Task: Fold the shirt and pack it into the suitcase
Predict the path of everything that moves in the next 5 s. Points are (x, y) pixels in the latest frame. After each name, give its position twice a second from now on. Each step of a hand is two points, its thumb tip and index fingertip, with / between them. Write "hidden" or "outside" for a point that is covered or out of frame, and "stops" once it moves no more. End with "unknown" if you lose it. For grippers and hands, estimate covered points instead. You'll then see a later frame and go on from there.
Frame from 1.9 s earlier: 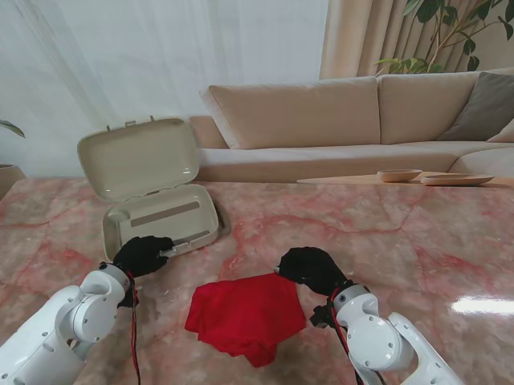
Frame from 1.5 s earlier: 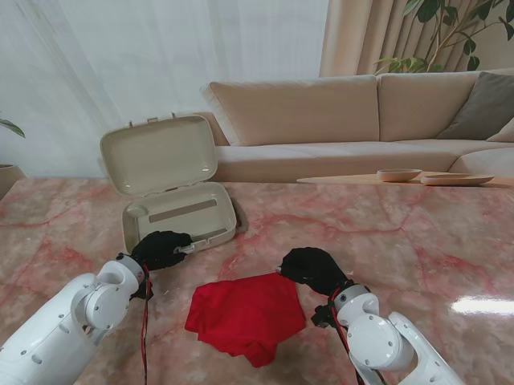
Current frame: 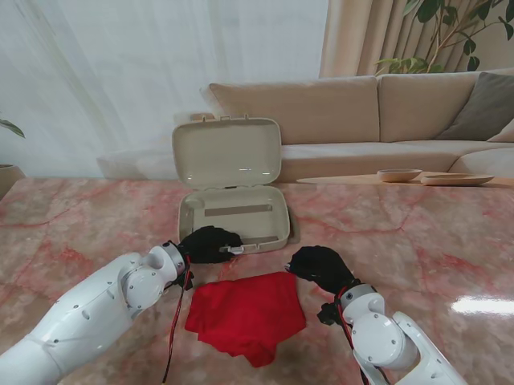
beige suitcase: (230, 184) (237, 183) (243, 183) stops
left robot hand: (232, 256)/(242, 244) (238, 255)/(247, 243) (243, 253)/(252, 242) (243, 253)/(252, 242) (243, 253)/(251, 241) (243, 251)/(252, 240) (241, 254)/(252, 242) (243, 255)/(255, 240) (244, 255)/(256, 235) (245, 253)/(250, 230) (245, 256)/(245, 229)
right robot hand: (287, 267)/(292, 259) (287, 267)/(293, 259) (288, 266)/(293, 259) (288, 267)/(294, 259) (288, 267)/(294, 259) (289, 268)/(295, 259) (290, 268)/(295, 260) (290, 268)/(295, 260) (290, 270)/(295, 260) (288, 274)/(295, 261) (284, 280)/(292, 263)

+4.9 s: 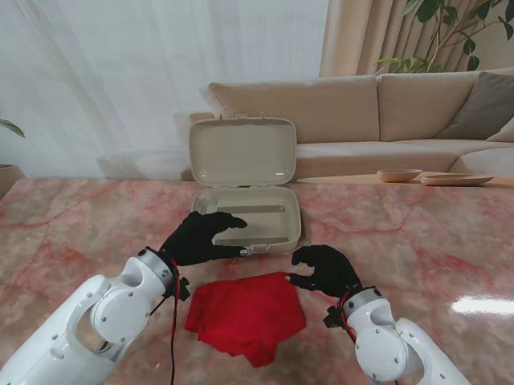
red shirt: (247, 315) (247, 315) (247, 315) (247, 315) (247, 316) (245, 317) (244, 321) (243, 325) (243, 327) (243, 325) (243, 315)
left robot hand: (246, 252)/(246, 225) (244, 272)/(244, 241) (243, 293)/(243, 257) (242, 309)/(241, 269) (241, 314)/(242, 269) (240, 316)/(242, 272) (239, 315)/(244, 276) (239, 316)/(245, 282) (239, 317)/(244, 286) (239, 314)/(246, 284) (240, 302)/(247, 273)
right robot hand: (287, 278)/(294, 262) (275, 290)/(283, 266) (263, 302)/(273, 269) (254, 312)/(264, 272) (249, 315)/(260, 273) (246, 318)/(257, 277) (247, 319)/(255, 280) (248, 319)/(253, 283) (249, 317)/(252, 286) (250, 314)/(253, 284) (252, 302)/(254, 275)

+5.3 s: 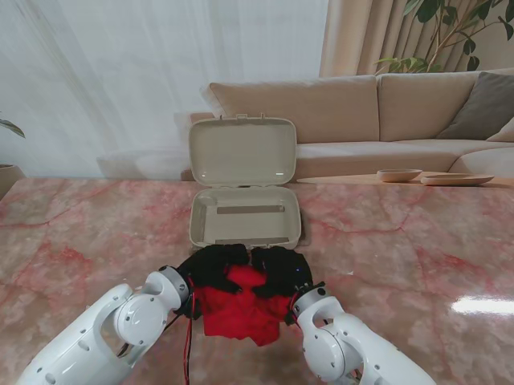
red shirt: (243, 302) (241, 268) (238, 240) (234, 224) (233, 215) (234, 214) (235, 216) stops
left robot hand: (240, 290)/(247, 261) (237, 259)/(242, 229) (231, 231)/(236, 202) (229, 214)/(231, 187) (229, 203)/(229, 177) (232, 202)/(233, 178) (233, 205)/(235, 182) (232, 210)/(236, 187) (232, 213)/(237, 191) (234, 213)/(240, 189) (232, 212)/(238, 186)
right robot hand: (253, 290)/(255, 264) (249, 257)/(252, 233) (245, 229)/(248, 205) (241, 213)/(244, 191) (239, 204)/(243, 182) (241, 204)/(244, 183) (243, 208)/(245, 187) (244, 212)/(247, 192) (246, 214)/(248, 195) (246, 210)/(249, 192) (246, 207)/(253, 189)

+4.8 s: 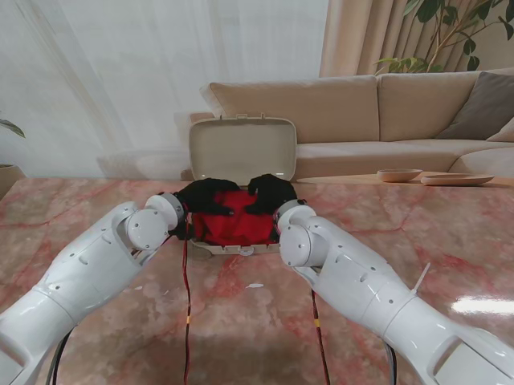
left robot hand: (233, 213)/(239, 188) (231, 210)/(236, 184) (230, 205)/(234, 176) (228, 215)/(230, 188) (230, 225)/(232, 203) (223, 220)/(224, 198) (214, 210)/(212, 189) (202, 218)/(198, 202) (189, 230)/(183, 221) (191, 238)/(184, 230) (194, 242)/(188, 233)
right robot hand: (245, 209)/(251, 191) (247, 205)/(256, 185) (247, 204)/(256, 182) (244, 213)/(251, 192) (244, 218)/(252, 198) (252, 214)/(261, 196) (261, 209)/(271, 193) (275, 213)/(287, 199) (290, 219)/(304, 207) (291, 224)/(304, 213) (288, 229)/(301, 215)

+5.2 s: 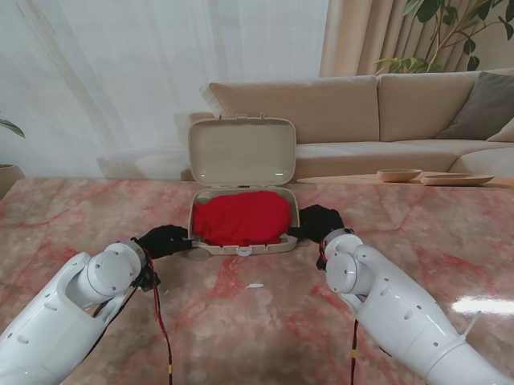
beige suitcase: (243, 184) (244, 187) (248, 195) (248, 207) (249, 216) stops
red shirt: (242, 218) (242, 221) (245, 232) (244, 243) (245, 254) stops
left robot hand: (195, 243)/(190, 234) (197, 248)/(190, 237) (199, 258)/(190, 246) (196, 276)/(187, 261) (194, 287)/(185, 270) (192, 288)/(185, 272) (187, 282)/(181, 264) (176, 261)/(169, 241) (177, 258)/(169, 239) stops
right robot hand: (287, 231)/(300, 216) (287, 240)/(301, 223) (290, 252)/(305, 234) (292, 267)/(307, 247) (295, 279)/(309, 261) (296, 276)/(310, 261) (303, 249)/(316, 238) (312, 194)/(328, 183) (303, 178)/(320, 168) (295, 175)/(311, 167) (290, 176)/(309, 166)

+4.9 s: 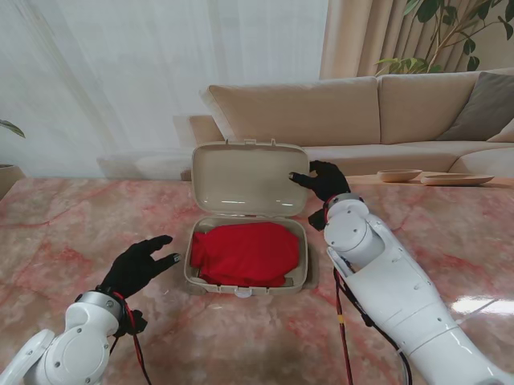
beige suitcase: (248, 217) (248, 220) (248, 225) (247, 229) (247, 233) (247, 237) (246, 243) (246, 246) (246, 249) stops
left robot hand: (180, 257)/(172, 239) (177, 257)/(169, 239) (171, 261)/(163, 242) (166, 263)/(157, 246) (165, 264)/(156, 247) (165, 264)/(155, 247) (161, 266)/(151, 249) (158, 264)/(148, 248) (157, 259)/(147, 242) (152, 259)/(143, 242) (150, 260)/(141, 244)
right robot hand: (290, 176)/(308, 166) (292, 179)/(309, 167) (292, 184)/(309, 169) (294, 192)/(309, 175) (296, 200)/(310, 185) (299, 209)/(311, 196) (302, 220)/(314, 208) (305, 232)/(316, 221) (307, 242)/(316, 231) (309, 250)/(319, 240) (312, 257)/(323, 248)

